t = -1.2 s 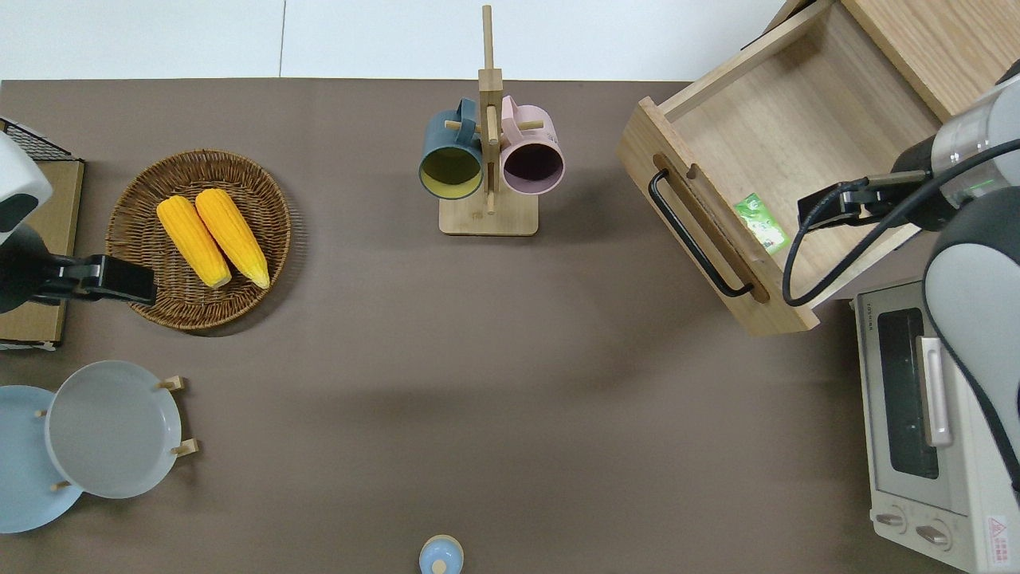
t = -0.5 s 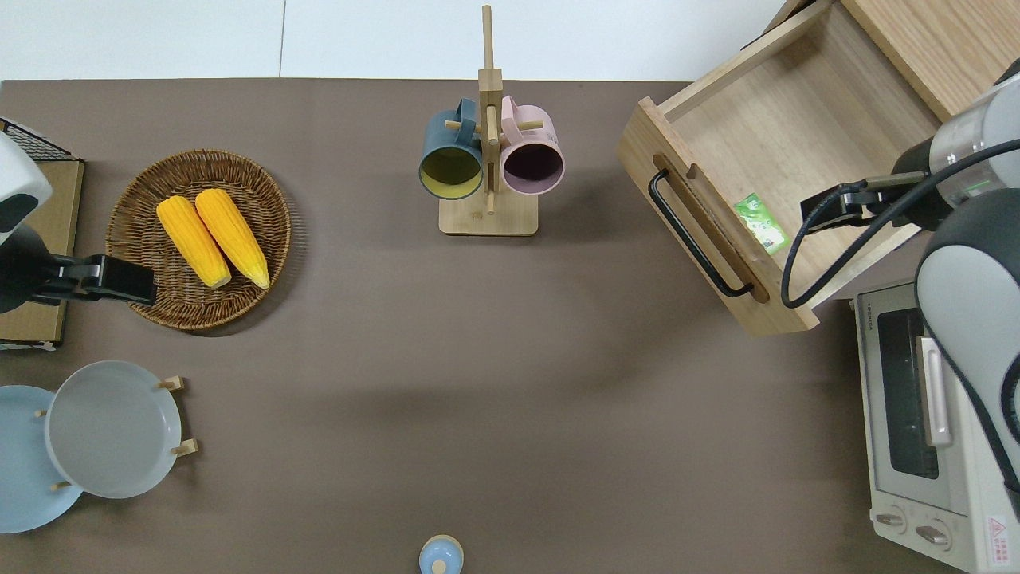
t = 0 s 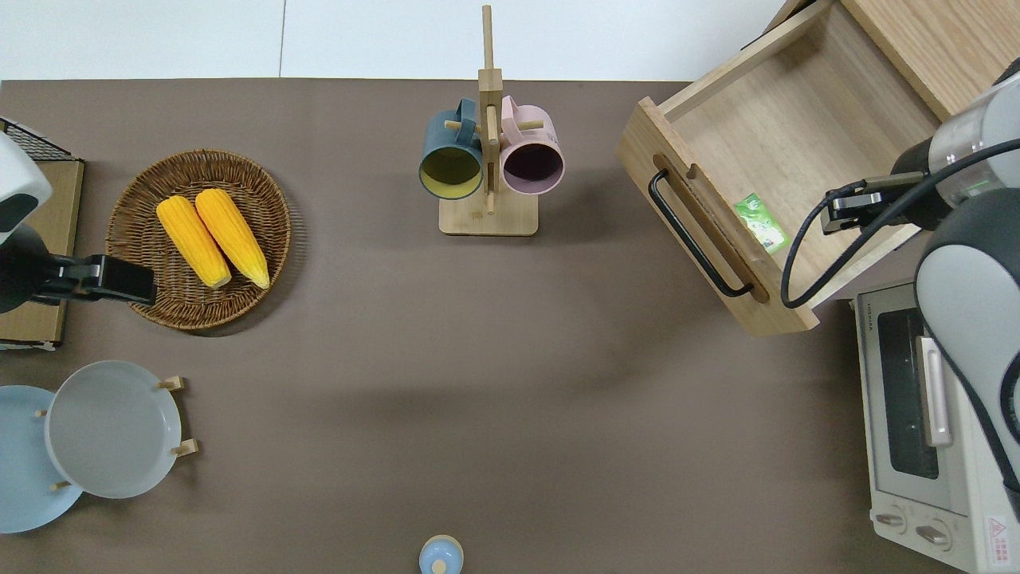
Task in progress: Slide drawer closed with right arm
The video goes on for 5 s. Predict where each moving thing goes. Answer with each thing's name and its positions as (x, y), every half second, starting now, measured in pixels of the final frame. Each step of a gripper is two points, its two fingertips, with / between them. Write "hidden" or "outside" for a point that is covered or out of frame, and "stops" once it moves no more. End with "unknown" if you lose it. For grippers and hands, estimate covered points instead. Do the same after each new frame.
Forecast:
wooden drawer with black handle: (802, 161) (802, 161) (802, 161) (802, 161) (802, 161) (802, 161) (802, 161) (802, 161) (802, 161) (826, 145) (853, 126)
right gripper: (821, 207)/(824, 228) (831, 209)/(834, 228) (807, 218)/(810, 236) (778, 230)/(781, 246) (707, 260)/(710, 276) (678, 260)/(683, 275) (663, 250)/(671, 263) (675, 244)/(683, 257) (695, 231)/(703, 244) (722, 213)/(730, 226) (750, 195)/(758, 207)

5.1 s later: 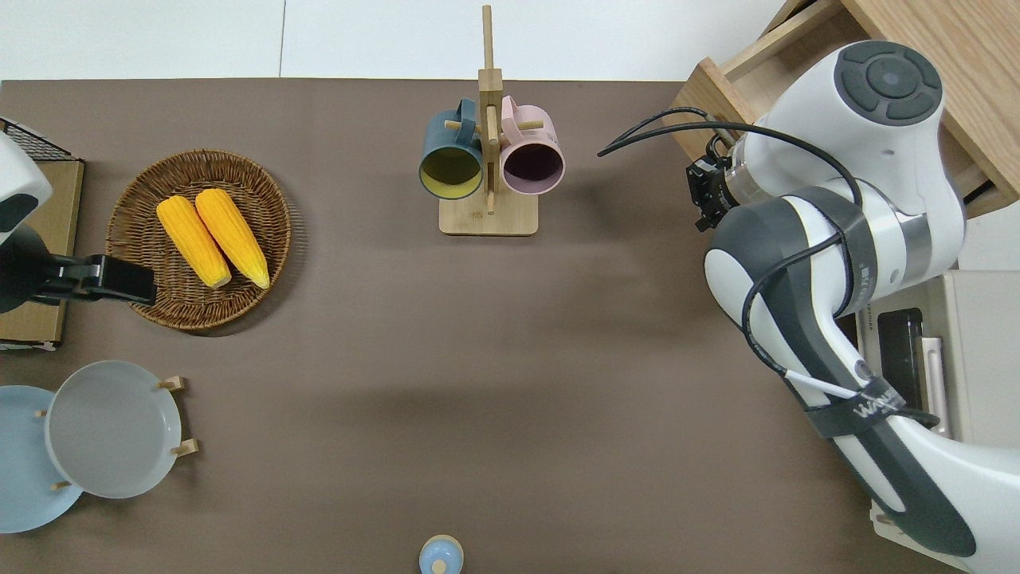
wooden drawer with black handle: (861, 121) (887, 104) (918, 84) (945, 65) (967, 51) (974, 46) stops
right gripper: (757, 190)/(765, 203) (783, 174)/(791, 187) (816, 155)/(824, 167) (845, 138)/(853, 151) (865, 126)/(873, 139) (872, 123)/(880, 136) (862, 127)/(870, 140) (819, 157)/(826, 170) (771, 192)/(778, 204) (763, 212)/(768, 227) (789, 215)/(793, 229)

